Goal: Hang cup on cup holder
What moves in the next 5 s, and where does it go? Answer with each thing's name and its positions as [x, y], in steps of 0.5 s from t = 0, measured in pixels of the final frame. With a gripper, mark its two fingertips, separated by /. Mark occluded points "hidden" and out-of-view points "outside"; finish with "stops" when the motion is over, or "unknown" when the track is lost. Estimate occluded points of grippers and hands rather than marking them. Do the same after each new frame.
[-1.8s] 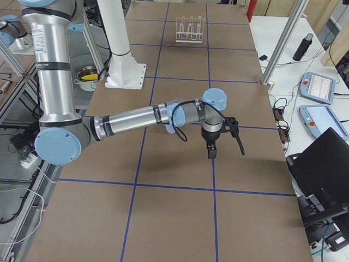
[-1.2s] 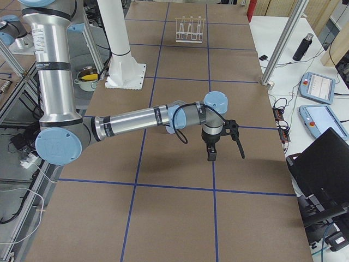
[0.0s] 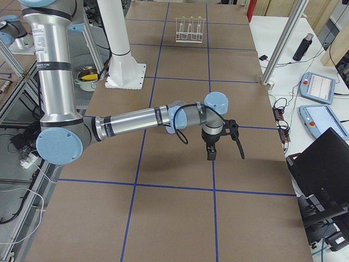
robot's right gripper: [207, 142]/[209, 159] [206, 142]/[209, 158] [205, 139]/[208, 155] [197, 127]/[202, 142] [186, 114]/[190, 127] [177, 115]/[182, 128] [173, 118]/[178, 131] [171, 121]/[176, 133] [172, 124]/[174, 129] [174, 121]/[174, 121] [179, 105]/[179, 106]

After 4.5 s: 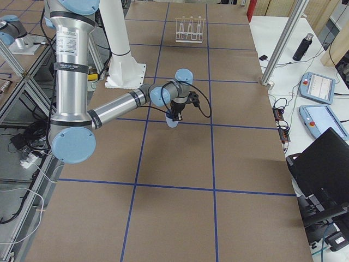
light blue cup: [172, 118] hidden hidden hidden hidden [185, 22] [183, 22] [180, 22] [178, 21] stops
robot's left gripper: outside/[198, 1] outside/[199, 1] [204, 2]/[203, 5] [209, 10]/[210, 10] [202, 20]/[203, 17] [192, 31]/[194, 22] [187, 29]/[191, 19] [186, 27]/[191, 14] [181, 27]/[186, 15] [179, 26]/[184, 13] [179, 25]/[183, 13]
robot's right gripper: [174, 121]/[174, 121] [179, 106]/[179, 106] [191, 78]/[191, 79] [194, 57]/[194, 57] [191, 39]/[191, 40] [183, 29]/[183, 30] [181, 32]/[181, 33] [177, 30]/[176, 30] [177, 27]/[177, 28] [175, 28]/[174, 29] [173, 27]/[173, 28]

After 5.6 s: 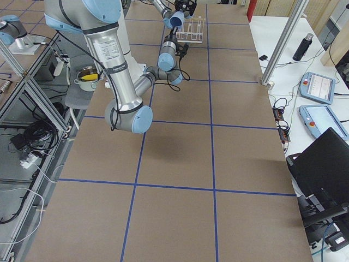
light blue cup: [177, 19] [178, 19] [179, 19] [190, 20] [202, 20] [212, 17] [217, 6] [212, 6] [203, 11] [201, 14] [201, 17]
robot's left gripper: [178, 24]/[182, 12] [178, 24]/[182, 13] [178, 24]/[182, 14] [183, 25]/[186, 16] [200, 26]/[201, 17] [213, 13]/[215, 8] [218, 2]/outside outside [203, 5]/[206, 7] [200, 10]/[202, 13] [200, 12]/[203, 16]
robot's right gripper: [174, 27]/[174, 28] [174, 27]/[174, 28] [178, 22]/[174, 30] [187, 23]/[183, 36] [198, 38]/[196, 53] [201, 54]/[200, 70] [206, 76]/[207, 92] [212, 94]/[217, 110] [213, 107]/[219, 123] [212, 118]/[218, 133] [211, 120]/[217, 135]

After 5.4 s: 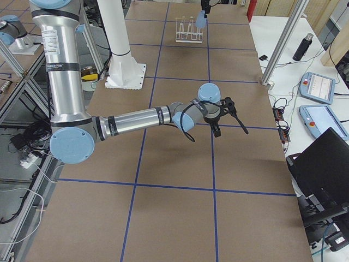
light blue cup: [201, 20] [201, 23] [200, 24] [199, 26] [199, 28] [199, 30] stops
robot's left gripper: [202, 14]/[204, 18] [202, 17]/[205, 21] [201, 20]/[204, 24] [200, 21]/[202, 26] [199, 18]/[202, 24] [200, 10]/[201, 16] [208, 1]/[205, 7] outside/[204, 2] outside/[202, 3] outside/[201, 2] outside/[199, 1]
robot's right gripper: [210, 119]/[216, 134] [210, 119]/[216, 134] [210, 119]/[215, 134] [210, 118]/[215, 133] [209, 113]/[215, 128] [212, 114]/[217, 129] [213, 127]/[219, 142] [212, 133]/[218, 149] [211, 134]/[217, 151] [210, 136]/[216, 152] [210, 137]/[215, 153]

